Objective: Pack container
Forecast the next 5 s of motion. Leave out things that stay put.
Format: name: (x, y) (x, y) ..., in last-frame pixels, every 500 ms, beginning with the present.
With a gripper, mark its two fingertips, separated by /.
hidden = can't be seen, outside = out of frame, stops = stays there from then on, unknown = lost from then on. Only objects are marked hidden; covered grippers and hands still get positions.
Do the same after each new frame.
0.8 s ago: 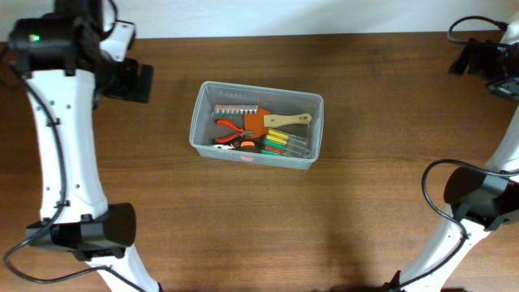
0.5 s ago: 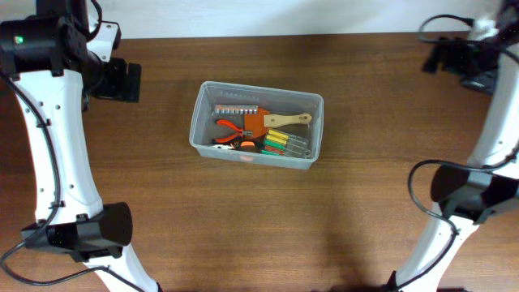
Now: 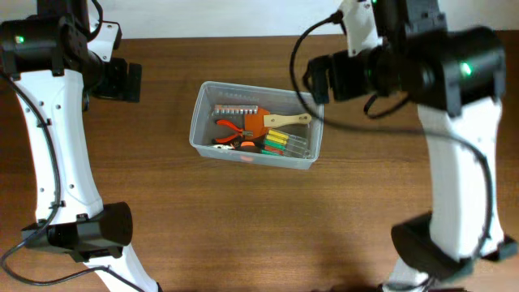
robot's left gripper: (93, 85)/(142, 90) (93, 85)/(142, 90) (93, 85)/(142, 90) (93, 85)/(142, 90) (93, 85)/(142, 90) (93, 85)/(142, 90) (100, 86)/(148, 92) (90, 37)/(153, 49) (112, 148)/(165, 155) (134, 177)/(180, 182) (137, 183)/(181, 188)
robot's right gripper: (304, 81)/(350, 69) (404, 37)/(476, 30) (408, 164)/(462, 170) (379, 189)/(422, 195) stops

